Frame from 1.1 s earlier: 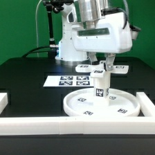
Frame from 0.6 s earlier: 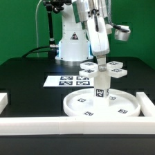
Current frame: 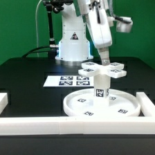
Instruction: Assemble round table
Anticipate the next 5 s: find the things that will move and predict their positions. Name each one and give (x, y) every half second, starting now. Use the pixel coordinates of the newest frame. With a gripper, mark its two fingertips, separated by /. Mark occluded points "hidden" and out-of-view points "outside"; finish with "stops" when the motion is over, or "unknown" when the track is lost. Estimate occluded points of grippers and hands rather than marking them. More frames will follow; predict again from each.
gripper: (104, 61)/(106, 64) (105, 58)/(110, 60) (104, 57)/(126, 57) (100, 59)/(127, 56) (100, 61)/(124, 56) (101, 62)/(117, 56) (104, 67)/(109, 60) (105, 69)/(103, 62) (103, 74)/(102, 66) (102, 73)/(102, 68) (100, 73)/(103, 68)

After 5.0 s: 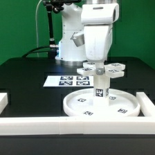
gripper: (100, 73)/(103, 68) (96, 73)/(108, 68) (94, 72)/(110, 69) (93, 72)/(111, 70) (93, 71)/(111, 71) (95, 70)/(108, 72) (94, 67)/(111, 69) (94, 58)/(114, 58) stops

